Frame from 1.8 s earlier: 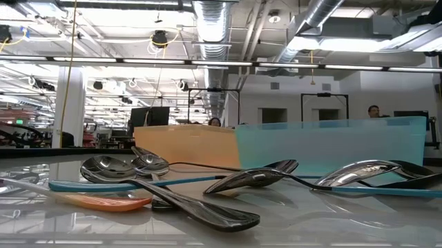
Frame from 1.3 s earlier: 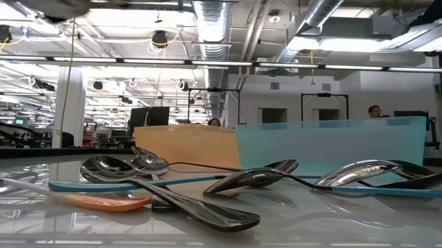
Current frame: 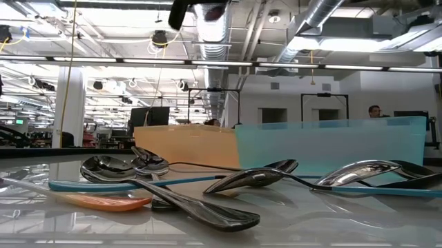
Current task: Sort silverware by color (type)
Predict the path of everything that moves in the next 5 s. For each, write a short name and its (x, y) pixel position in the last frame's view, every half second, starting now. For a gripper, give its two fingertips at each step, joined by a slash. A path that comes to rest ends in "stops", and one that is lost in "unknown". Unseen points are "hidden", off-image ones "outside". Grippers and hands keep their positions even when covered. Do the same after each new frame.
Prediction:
silver spoon with pink handle: (215, 11) (217, 12) (221, 18) (224, 16) (228, 24) (224, 40) (211, 69) (198, 95) (195, 107) (193, 107) (193, 110)
robot's left gripper: outside outside (232, 4)/(232, 4) outside (232, 4)/(232, 4) (215, 8)/(215, 7) outside outside outside outside outside
robot's right gripper: outside outside outside outside/(240, 3) (227, 6)/(228, 7) (231, 22)/(231, 22) (210, 61)/(210, 61) (194, 85)/(194, 86) (196, 95)/(196, 95) (193, 98)/(193, 99) (193, 100)/(193, 101)

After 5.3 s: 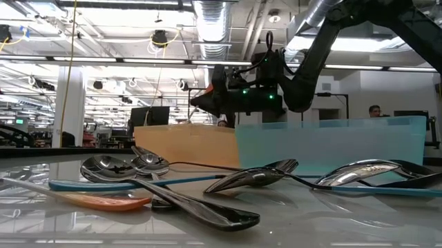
silver spoon with pink handle: (193, 112) (195, 131) hidden hidden hidden hidden hidden hidden hidden hidden hidden
robot's left gripper: outside outside outside outside outside outside outside outside (140, 15)/(139, 11) (131, 41)/(130, 37) (131, 43)/(131, 40)
robot's right gripper: (193, 100)/(193, 101) (193, 98)/(195, 102) (193, 97)/(196, 103) (195, 79)/(199, 86) (224, 44)/(228, 50) (271, 33)/(273, 41) (319, 43)/(318, 54) (396, 57)/(385, 74) outside outside outside

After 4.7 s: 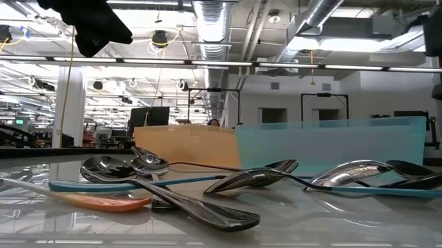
black plastic spoon: (414, 171) (414, 171) (414, 171) (414, 171) (414, 171) (411, 171) (402, 172) stops
robot's left gripper: (131, 40)/(130, 37) (131, 39)/(131, 35) (132, 43)/(132, 40) (133, 43)/(133, 40) (136, 45)/(136, 42) (136, 45)/(137, 43) (136, 47)/(136, 45) (136, 48)/(137, 46) (136, 48)/(137, 46) (136, 49)/(137, 47) (134, 52)/(135, 51)
robot's right gripper: outside outside outside outside (436, 160)/(435, 160) outside outside outside outside outside outside

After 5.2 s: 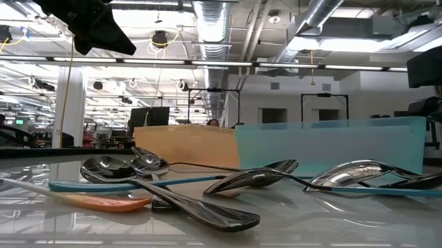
black plastic spoon: (402, 172) (404, 170) (407, 154) (374, 54) hidden hidden hidden hidden hidden hidden hidden
robot's left gripper: (134, 52)/(135, 51) (134, 52)/(135, 51) (134, 52)/(135, 51) (134, 52)/(135, 51) (134, 52)/(135, 51) (133, 53)/(134, 51) (133, 53)/(134, 51) (133, 53)/(134, 51) (133, 53)/(134, 51) (133, 53)/(134, 51) (139, 44)/(140, 42)
robot's right gripper: outside outside outside (411, 66)/(410, 66) (343, 79)/(343, 79) (336, 117)/(336, 117) (334, 142)/(334, 142) (334, 157)/(334, 157) (334, 158)/(334, 157) (321, 141)/(323, 141) (287, 51)/(285, 59)

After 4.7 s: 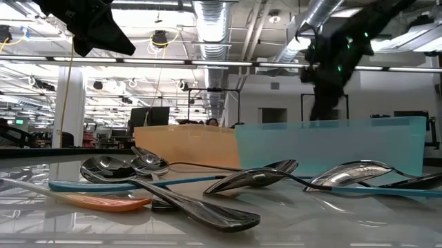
robot's left gripper: (133, 53)/(134, 51) (143, 42)/(144, 39) (156, 39)/(157, 37) (157, 38)/(158, 35) (158, 38)/(158, 35) (157, 38)/(158, 35) (151, 43)/(151, 40) (147, 40)/(147, 36) (146, 52)/(146, 49) stops
robot's right gripper: (310, 119)/(311, 122) (294, 8)/(291, 17) outside outside outside outside outside outside outside/(300, 19) (293, 35)/(292, 53) (264, 53)/(264, 66)

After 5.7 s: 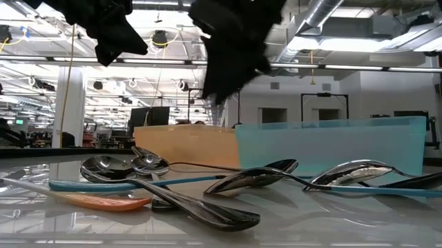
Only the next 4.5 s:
slender dark metal spoon: (193, 164) (193, 164) (193, 164) (193, 164) (191, 164) (189, 165) (187, 165) (187, 165) (191, 165) (204, 152)
robot's right gripper: (200, 98)/(214, 102) (177, 133)/(196, 136) (184, 154)/(202, 154) (195, 160)/(207, 159) (198, 168)/(199, 168) (191, 156)/(192, 156) (177, 121)/(178, 122) (166, 162)/(185, 163) (186, 176)/(190, 176) (194, 160)/(195, 160)

